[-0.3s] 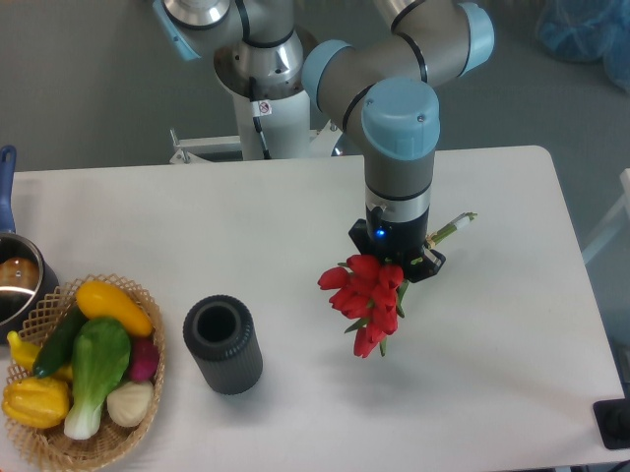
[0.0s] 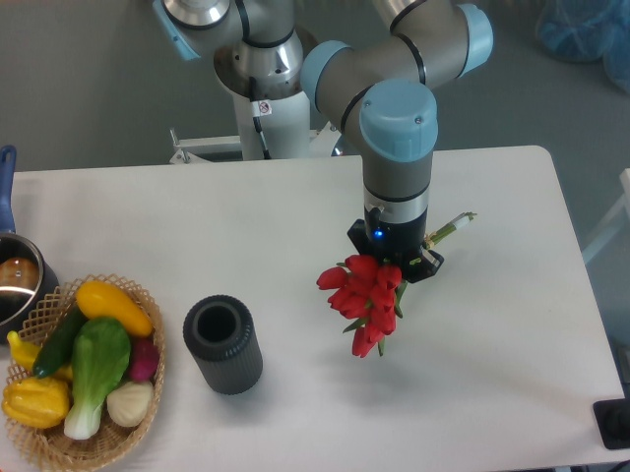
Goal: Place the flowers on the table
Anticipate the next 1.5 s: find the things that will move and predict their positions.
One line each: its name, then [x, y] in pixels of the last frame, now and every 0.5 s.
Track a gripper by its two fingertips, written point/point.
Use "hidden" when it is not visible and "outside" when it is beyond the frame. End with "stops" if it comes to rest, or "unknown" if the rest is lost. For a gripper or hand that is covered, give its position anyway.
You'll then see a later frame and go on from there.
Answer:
red tulip bouquet: [379, 286] [369, 290] [352, 308] [338, 321]
gripper: [401, 284]/[391, 279] [394, 287]/[384, 282] [378, 294]/[357, 282] [386, 302]/[339, 274]

